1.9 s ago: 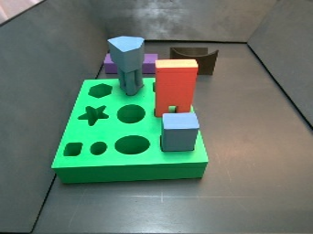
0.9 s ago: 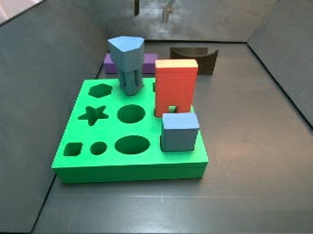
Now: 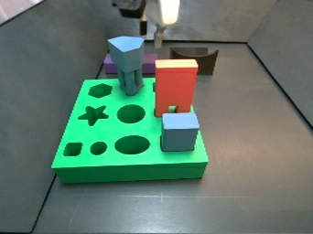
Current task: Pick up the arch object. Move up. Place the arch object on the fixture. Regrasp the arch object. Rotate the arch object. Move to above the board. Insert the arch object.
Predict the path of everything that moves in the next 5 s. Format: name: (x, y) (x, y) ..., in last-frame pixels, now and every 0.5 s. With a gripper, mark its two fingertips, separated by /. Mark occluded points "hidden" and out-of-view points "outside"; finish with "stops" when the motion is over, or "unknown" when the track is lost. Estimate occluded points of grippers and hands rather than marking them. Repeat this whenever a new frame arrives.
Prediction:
purple arch block: (131, 64) (131, 64) (131, 64) (130, 64) (129, 64) (128, 64) (127, 62) (126, 48) (125, 30) (123, 9) (134, 2)
gripper: (158, 48)/(146, 37) (152, 59)/(149, 47) (149, 69)/(151, 56) (148, 77)/(150, 64) (147, 74)/(148, 68) (145, 74)/(147, 68) (145, 73)/(146, 67) (146, 58)/(147, 52) (146, 41)/(148, 35) (145, 17)/(147, 13) (154, 9)/(152, 4)

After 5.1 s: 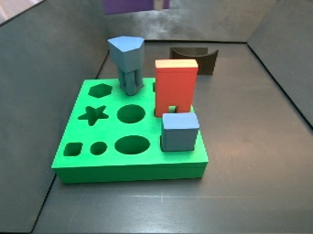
purple arch block: (136, 2) (153, 5) (171, 3) (189, 1) (196, 0) (197, 1) (199, 9) (197, 32) (197, 42) (196, 45) (196, 45)
gripper: (157, 8)/(154, 4) (177, 8)/(168, 5) (194, 8)/(181, 6) (205, 3)/(191, 4) (204, 2)/(189, 4) (203, 3)/(189, 3) (200, 25)/(186, 25) (198, 49)/(185, 48) (198, 58)/(186, 58) (208, 53)/(180, 52) (213, 32)/(183, 31)

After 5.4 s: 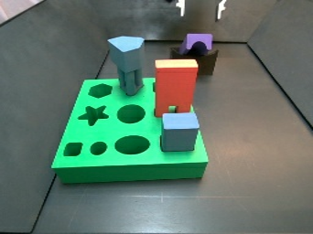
purple arch block: (196, 45) (196, 45) (196, 45) (196, 45) (196, 45) (196, 45) (196, 45) (196, 45) (196, 45) (195, 44) (188, 33)
gripper: (218, 20)/(186, 18) outside outside outside outside outside outside outside (217, 26)/(184, 26) (213, 47)/(182, 48) (198, 35)/(184, 35)

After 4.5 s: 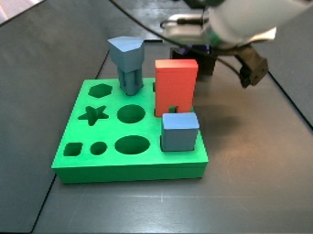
purple arch block: (195, 44) (188, 33) (176, 11) hidden hidden (148, 1) (149, 5) (143, 8) (140, 8) stops
gripper: (213, 47)/(182, 48) (198, 35)/(184, 35) (186, 8)/(171, 8) outside outside outside outside outside outside outside outside

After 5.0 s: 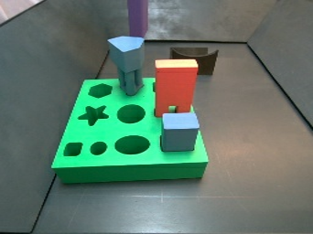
purple arch block: (137, 8) (137, 8) (137, 8) (137, 7) (137, 7) (136, 18) (137, 39) (137, 44) stops
gripper: outside outside outside outside outside outside/(146, 0) (132, 27)/(146, 28) (133, 32)/(147, 32) (133, 32)/(147, 32) (124, 25)/(156, 25) (121, 2)/(155, 2)

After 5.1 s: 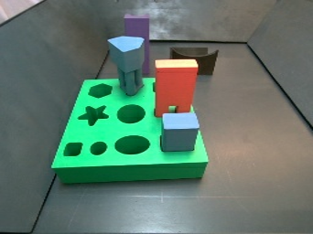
gripper: (121, 2)/(155, 1) (121, 3)/outside (124, 5)/outside (128, 6)/outside (134, 6)/outside (141, 6)/outside (146, 5)/outside (151, 4)/outside (154, 3)/(122, 1) (155, 2)/(121, 2) (154, 20)/(121, 19)

